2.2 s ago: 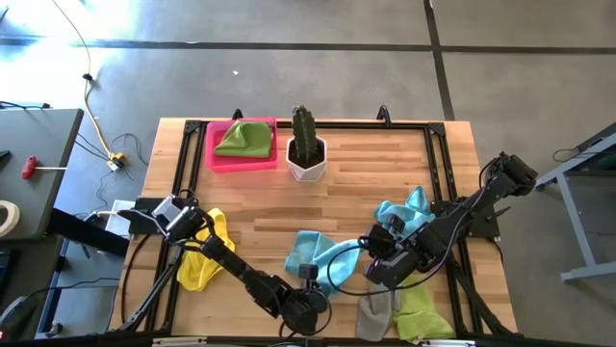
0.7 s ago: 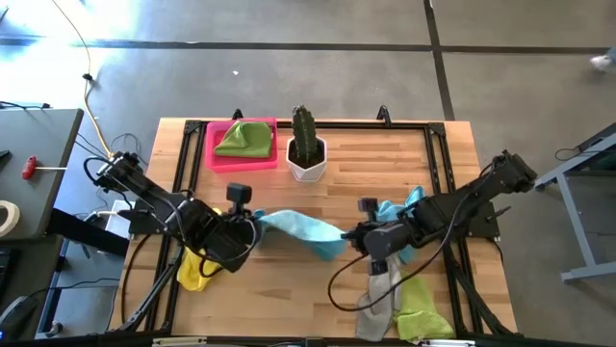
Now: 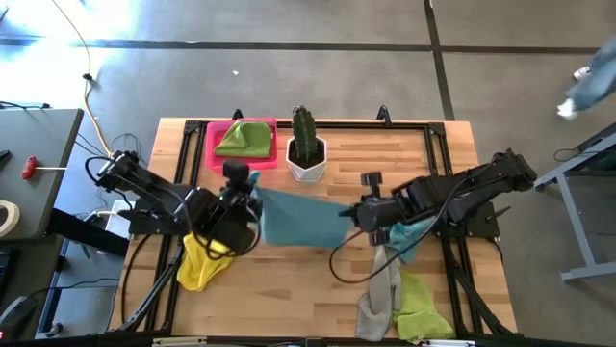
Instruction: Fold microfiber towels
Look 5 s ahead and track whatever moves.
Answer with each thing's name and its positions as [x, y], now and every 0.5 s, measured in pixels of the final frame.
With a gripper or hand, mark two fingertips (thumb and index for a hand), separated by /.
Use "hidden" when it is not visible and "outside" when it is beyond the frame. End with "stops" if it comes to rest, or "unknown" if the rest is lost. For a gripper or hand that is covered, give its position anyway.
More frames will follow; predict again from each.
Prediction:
light blue microfiber towel: [299, 218] [299, 177] [307, 230] [305, 235] stops
robot's left gripper: [255, 179]/[255, 179] [255, 164]/[255, 164] [262, 248]/[262, 248] [258, 270]/[258, 270] [260, 245]/[260, 245] [257, 226]/[257, 226] [260, 221]/[260, 221] [259, 208]/[259, 214] [249, 204]/[250, 209] [258, 227]/[259, 231] [250, 234]/[250, 237]
robot's right gripper: [355, 206]/[355, 206] [362, 186]/[362, 186] [366, 253]/[366, 253] [364, 268]/[364, 268] [355, 240]/[355, 240] [351, 228]/[351, 228] [349, 223]/[349, 222] [363, 217]/[363, 208] [367, 226]/[368, 217] [354, 227]/[360, 221] [353, 227]/[361, 221]

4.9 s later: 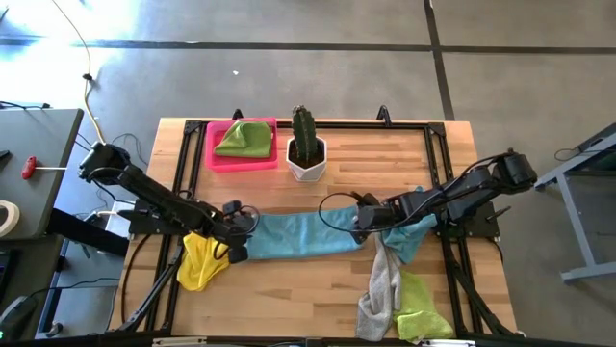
light blue microfiber towel: [303, 235] [303, 235] [302, 236] [305, 237] [316, 237] [321, 236] [310, 237] [301, 238] stops
robot's left gripper: [251, 233]/[251, 237] [253, 239]/[253, 242] [252, 239]/[252, 241] [253, 239]/[254, 242] [260, 252]/[261, 255] [261, 258]/[261, 260] [262, 253]/[263, 256] [262, 249]/[262, 251] stops
robot's right gripper: [353, 227]/[361, 221] [352, 228]/[360, 222] [347, 234]/[352, 230] [350, 233]/[350, 233] [368, 229]/[368, 229] [358, 223]/[358, 223] [326, 225]/[326, 225] [299, 226]/[299, 226] [291, 224]/[292, 223] [283, 238]/[288, 230] [316, 213]/[321, 207]

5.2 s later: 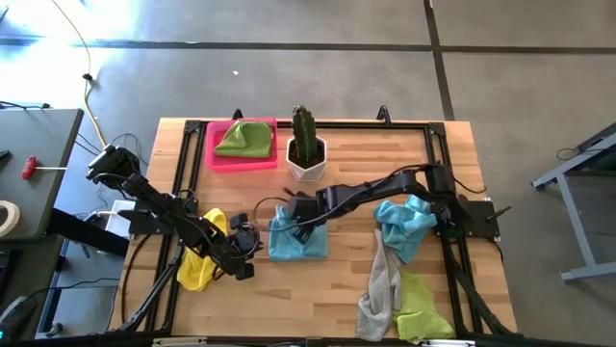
robot's left gripper: [263, 245]/[263, 248] [263, 244]/[263, 247] [267, 233]/[269, 237] [264, 215]/[271, 223] [262, 218]/[271, 225] [262, 221]/[271, 227] [266, 227]/[275, 233] [272, 230]/[281, 236] [274, 226]/[283, 230] [278, 228]/[285, 231] [281, 229]/[281, 229]
robot's right gripper: [302, 225]/[306, 219] [286, 247]/[289, 240] [304, 243]/[306, 236] [335, 225]/[337, 217] [358, 225]/[360, 218] [370, 225]/[371, 218] [376, 225]/[377, 219] [376, 220]/[378, 214] stops

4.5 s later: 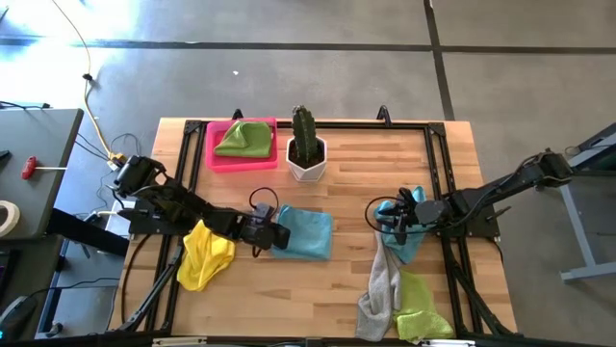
light blue microfiber towel: [303, 233] [301, 232] [295, 218] [288, 203] [282, 189] [263, 155] [272, 130] [272, 123] [268, 124] [259, 135] [249, 141]
operator's left hand: outside outside outside outside outside [234, 343]/[224, 338] [241, 325]/[234, 318] [240, 322]/[233, 316] [234, 325]/[226, 320] [218, 332]/[208, 328] [208, 331]/[198, 326]
robot's left gripper: [278, 228]/[285, 231] [281, 229]/[281, 229] [281, 230]/[281, 230] [277, 217]/[277, 217] [273, 173]/[273, 173] [256, 134]/[257, 135] [270, 111]/[272, 112] [275, 100]/[276, 100] [267, 120]/[268, 120] [245, 130]/[247, 131] [232, 134]/[233, 135]

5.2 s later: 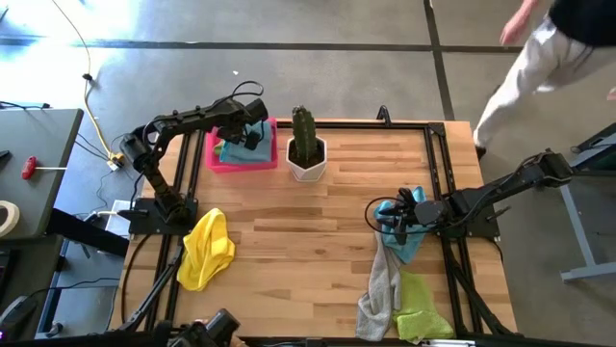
yellow microfiber towel: [205, 251] [205, 251] [205, 251] [205, 251] [205, 251] [205, 251] [205, 251] [205, 251] [205, 250] [226, 258] [258, 266]
operator's left hand: [205, 329]/[196, 322] [206, 326]/[197, 319] [203, 334]/[188, 332] outside outside outside outside outside outside outside outside
robot's left gripper: [227, 136]/[228, 137] [221, 136]/[225, 137] [227, 125]/[238, 129] [227, 149]/[238, 154] [221, 204]/[230, 214] [206, 247]/[213, 257] [210, 251]/[217, 261] [214, 242]/[220, 250] [219, 241]/[220, 242] [273, 245]/[273, 245] [308, 288]/[308, 288]

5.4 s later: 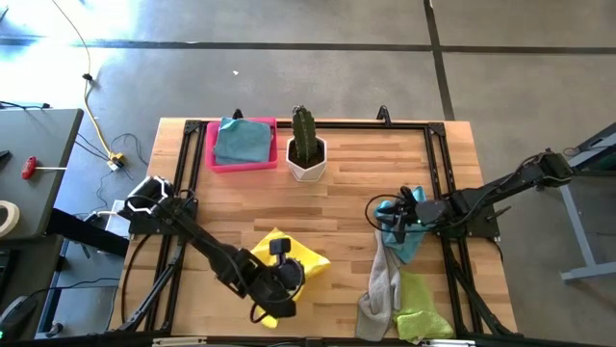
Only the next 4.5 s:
yellow microfiber towel: [284, 272] [288, 266] [293, 261] [295, 260] [297, 265] [295, 266] [295, 262] [296, 258] [301, 254] [312, 204]
robot's left gripper: [305, 273]/[305, 273] [315, 248]/[315, 248] [324, 247]/[324, 247] [322, 254]/[322, 254] [319, 268]/[319, 268] [310, 256]/[310, 256] [302, 245]/[302, 245] [283, 247]/[283, 247] [272, 238]/[272, 238] [280, 196]/[280, 196]
robot's right gripper: [375, 218]/[377, 212] [370, 224]/[369, 216] [350, 238]/[348, 230] [321, 250]/[320, 241] [315, 253]/[314, 244] [315, 254]/[315, 246] [315, 252]/[315, 245] [316, 246]/[316, 246] [331, 240]/[331, 240] [349, 183]/[349, 183]

